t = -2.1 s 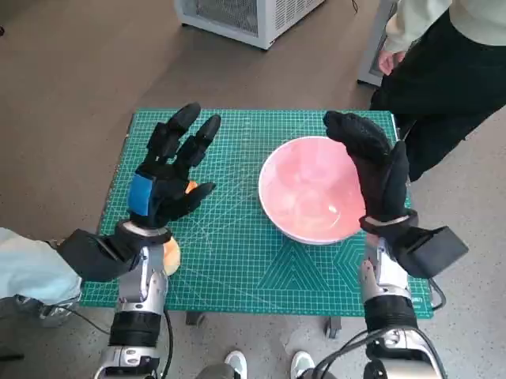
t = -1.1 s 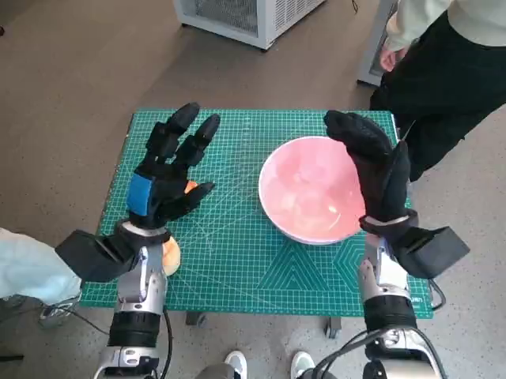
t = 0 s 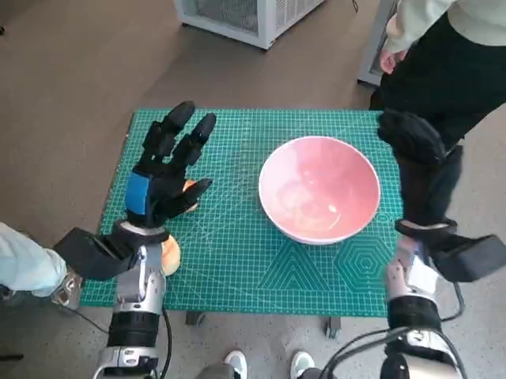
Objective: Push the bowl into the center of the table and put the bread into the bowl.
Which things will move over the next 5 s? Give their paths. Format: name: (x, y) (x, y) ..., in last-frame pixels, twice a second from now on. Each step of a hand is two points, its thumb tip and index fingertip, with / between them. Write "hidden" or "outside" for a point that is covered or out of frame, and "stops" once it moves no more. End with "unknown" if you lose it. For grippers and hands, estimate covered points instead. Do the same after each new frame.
pink bowl: (319, 190) (319, 190) (319, 190) (319, 190) (313, 192) (295, 194) (278, 196) (270, 196) stops
left robot hand: (210, 182)/(213, 115) (209, 181)/(210, 115) (208, 182)/(209, 117) (209, 182)/(210, 118) (206, 183)/(207, 118) (198, 187)/(198, 120) (196, 190)/(193, 123) (194, 192)/(191, 124) (196, 191)/(193, 125) (206, 188)/(205, 120) (215, 186)/(217, 115)
right robot hand: (459, 148)/(383, 115) (485, 150)/(417, 118) (483, 148)/(425, 125) (445, 152)/(407, 140) (419, 145)/(383, 137) (396, 135)/(359, 129) (378, 132)/(340, 127) (371, 127)/(333, 123) (379, 112)/(343, 108) (401, 113)/(347, 93) (408, 139)/(332, 108)

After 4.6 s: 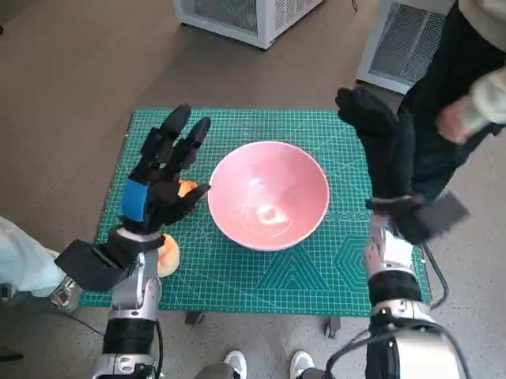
long bread roll: (168, 194) (168, 194) (168, 194) (168, 194) (168, 194) (168, 194) (168, 194) (168, 194) (168, 193) (168, 186) (168, 171)
left robot hand: (208, 187)/(208, 119) (215, 186)/(218, 115) (205, 191)/(208, 114) (181, 195)/(185, 116) (163, 195)/(176, 124) (162, 200)/(187, 141) (166, 206)/(194, 160) (168, 209)/(192, 172) (169, 208)/(189, 173) (169, 202)/(187, 166) (170, 188)/(188, 153)
right robot hand: (406, 114)/(348, 90) (407, 142)/(331, 110) (405, 151)/(328, 117) (405, 150)/(329, 116) (402, 147)/(328, 116) stops

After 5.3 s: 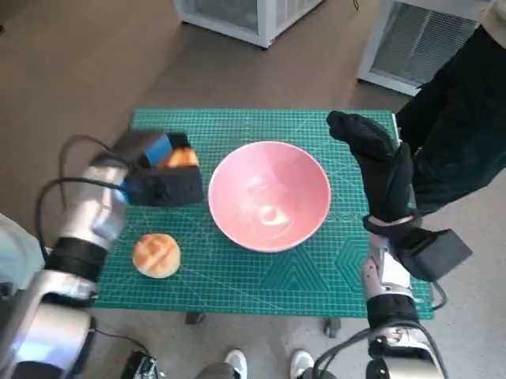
long bread roll: (168, 162) (184, 141) (218, 138) (263, 163) (272, 178) (267, 199) (267, 208) stops
left robot hand: (170, 180)/(188, 144) (182, 162)/(211, 120) (213, 159)/(249, 117) (256, 182)/(294, 148) (262, 197)/(302, 163) (259, 201)/(305, 150) (246, 203)/(293, 140) (191, 210)/(228, 138) (147, 237)/(178, 165) (140, 263)/(171, 192) (143, 269)/(178, 207)
right robot hand: (405, 144)/(330, 115) (405, 144)/(330, 115) (405, 144)/(330, 116) (407, 147)/(333, 118) (413, 150)/(338, 122) (414, 149)/(339, 120) (414, 148)/(338, 120) (412, 150)/(336, 121) (407, 149)/(332, 121) (403, 149)/(329, 123) (402, 150)/(328, 123)

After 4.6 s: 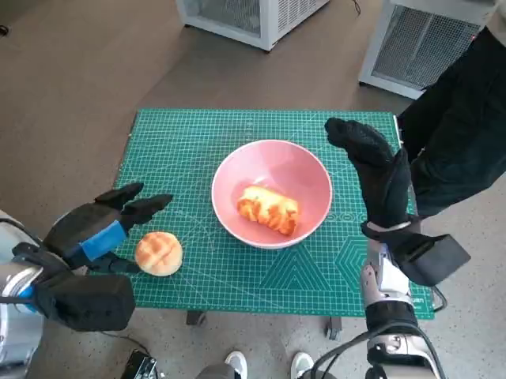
round bread bun: (156, 255) (156, 254) (156, 252) (157, 249) (159, 243) (156, 247) (152, 211) (186, 160) (240, 140) (277, 156) (282, 169)
left robot hand: (140, 268)/(172, 197) (143, 269)/(180, 209) (147, 270)/(188, 221) (153, 267)/(191, 229) (161, 263)/(190, 235) (157, 267)/(185, 244) (153, 231)/(183, 203) (189, 183)/(220, 150) (241, 163)/(275, 134) (275, 176)/(308, 155) (278, 188)/(316, 161)
right robot hand: (402, 149)/(328, 123) (402, 150)/(328, 123) (402, 151)/(328, 123) (403, 151)/(328, 124) (403, 152)/(329, 125) (402, 151)/(327, 125) (402, 149)/(328, 124) (403, 148)/(329, 123) (407, 149)/(333, 122) (414, 150)/(338, 123) (419, 152)/(343, 123)

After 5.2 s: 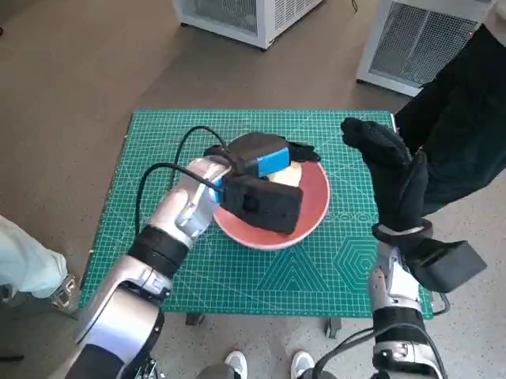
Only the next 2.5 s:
left robot hand: (277, 191)/(319, 159) (271, 185)/(307, 128) (258, 172)/(273, 91) (235, 173)/(235, 86) (221, 180)/(219, 94) (217, 182)/(216, 96)
right robot hand: (421, 152)/(345, 122) (424, 151)/(346, 120) (428, 147)/(348, 114) (433, 144)/(350, 109) (432, 142)/(348, 105) (430, 140)/(345, 103)

